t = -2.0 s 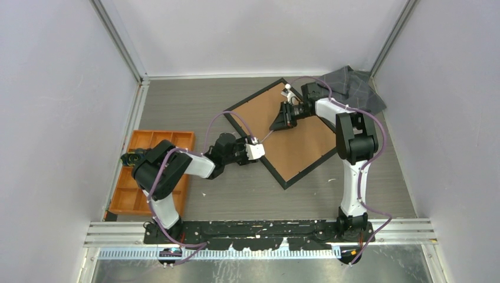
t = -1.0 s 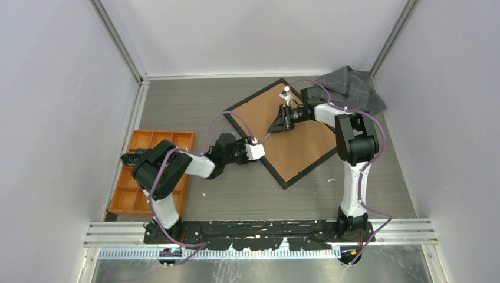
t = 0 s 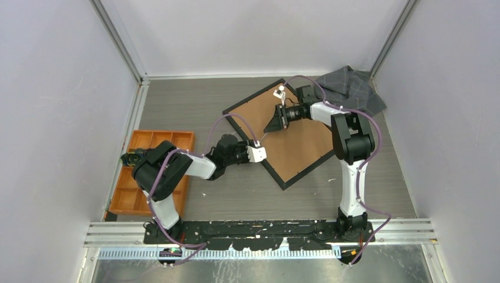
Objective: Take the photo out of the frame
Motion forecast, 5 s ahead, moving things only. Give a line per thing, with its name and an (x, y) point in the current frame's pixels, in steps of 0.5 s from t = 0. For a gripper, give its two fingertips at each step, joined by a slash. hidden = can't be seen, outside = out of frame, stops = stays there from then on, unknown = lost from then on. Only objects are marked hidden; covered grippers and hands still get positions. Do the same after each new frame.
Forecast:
robot's right gripper: (263, 133)/(264, 132) (256, 133)/(257, 131) (252, 132)/(253, 130) (252, 131)/(254, 130) (253, 131)/(254, 130) (253, 131)/(254, 130) (253, 131)/(254, 130) (253, 131)/(254, 130) (253, 131)/(255, 130) (257, 135)/(259, 134) (265, 135)/(267, 135)

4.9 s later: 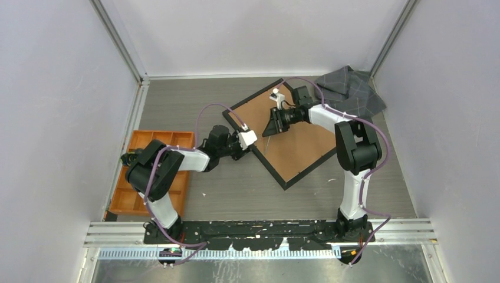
thin screwdriver: (270, 136) (286, 133) (302, 132) (305, 149) (305, 149) (305, 148) (306, 147) stops
robot's left gripper: (245, 140)/(249, 149) (241, 136)/(250, 153) (230, 124)/(240, 143) (220, 136)/(227, 157) (220, 143)/(226, 164) (220, 145)/(226, 165) stops
robot's right gripper: (263, 135)/(265, 135) (271, 130)/(273, 130) (296, 131)/(298, 130) (299, 148)/(301, 146) (300, 147)/(302, 145) (300, 145)/(302, 144) (301, 145)/(303, 143) stops

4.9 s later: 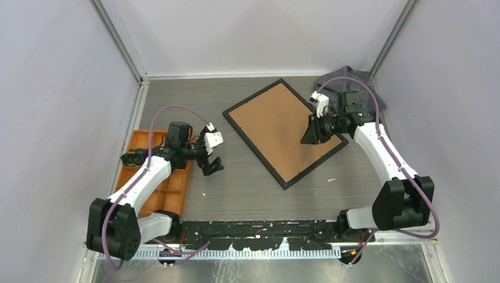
thin screwdriver: (307, 144) (308, 142) (308, 141) (309, 140) (309, 138) (312, 136) (314, 133) (313, 129) (311, 116) (308, 106) (284, 112)
robot's left gripper: (216, 146)/(224, 167) (218, 146)/(225, 167) (220, 147)/(227, 168) (221, 147)/(227, 169) (221, 147)/(227, 169) (221, 146)/(226, 168) (221, 145)/(226, 167) (223, 147)/(226, 170) (225, 146)/(225, 169) (227, 144)/(227, 166) (235, 131)/(235, 153)
robot's right gripper: (302, 141)/(304, 140) (302, 139)/(305, 138) (303, 137)/(305, 137) (303, 136)/(306, 135) (304, 135)/(307, 135) (306, 133)/(308, 132) (309, 130)/(312, 130) (309, 128)/(311, 128) (308, 112)/(311, 112) (304, 101)/(306, 103) (278, 112)/(280, 113)

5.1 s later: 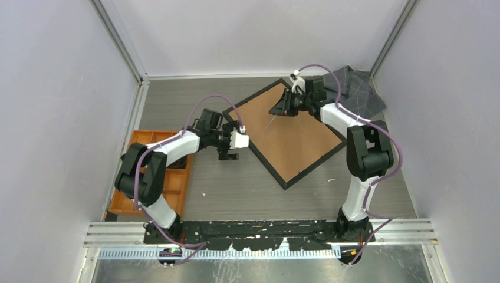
thin screwdriver: (275, 115) (269, 123) (268, 126) (268, 129) (267, 132) stops
robot's left gripper: (239, 134)/(237, 156) (245, 139)/(245, 159) (245, 133)/(247, 151) (245, 133)/(247, 149) (249, 135)/(250, 151) stops
robot's right gripper: (271, 112)/(273, 113) (265, 120)/(267, 120) (263, 125)/(265, 125) (263, 129)/(265, 130) (263, 129)/(264, 130) (261, 130)/(263, 130) (260, 130)/(261, 130) stops

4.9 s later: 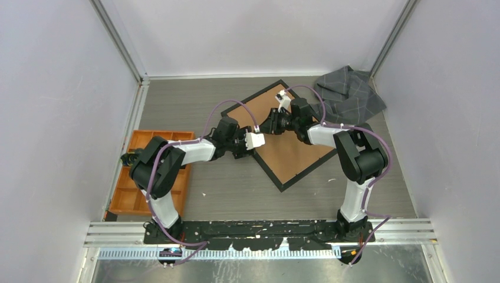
thin screwdriver: (263, 132) (263, 132) (263, 132) (263, 132) (263, 131) (263, 131) (263, 130) (263, 130) (263, 130) (265, 127) (278, 110)
robot's right gripper: (256, 130)/(258, 130) (256, 130)/(258, 130) (256, 130)/(258, 130) (256, 130)/(258, 130) (256, 130)/(258, 130) (255, 130)/(258, 130) (256, 128)/(259, 128) (256, 128)/(259, 128) (255, 128)/(259, 128) (256, 126)/(260, 127) (278, 107)/(280, 108)

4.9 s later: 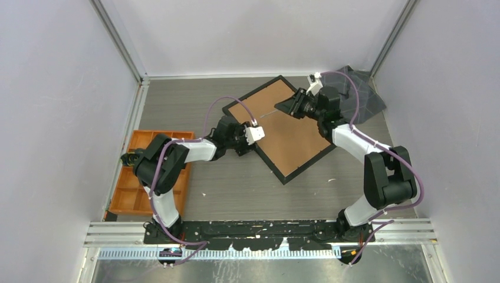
thin screwdriver: (277, 110) (290, 108) (281, 116) (272, 125) (268, 130) (268, 131) (269, 131) (269, 132) stops
robot's left gripper: (249, 135)/(253, 147) (260, 147)/(261, 159) (256, 143)/(257, 160) (244, 131)/(246, 150) (245, 131)/(246, 148) (247, 134)/(249, 148) (247, 136)/(248, 148) (248, 131)/(249, 144) stops
robot's right gripper: (276, 106)/(278, 107) (289, 105)/(292, 106) (281, 113)/(283, 114) (268, 125)/(270, 125) (266, 128)/(268, 127) (266, 128)/(268, 127) (268, 128)/(269, 127) (267, 128)/(268, 128) (264, 129)/(265, 128) (261, 134)/(264, 133) (266, 134)/(269, 133)

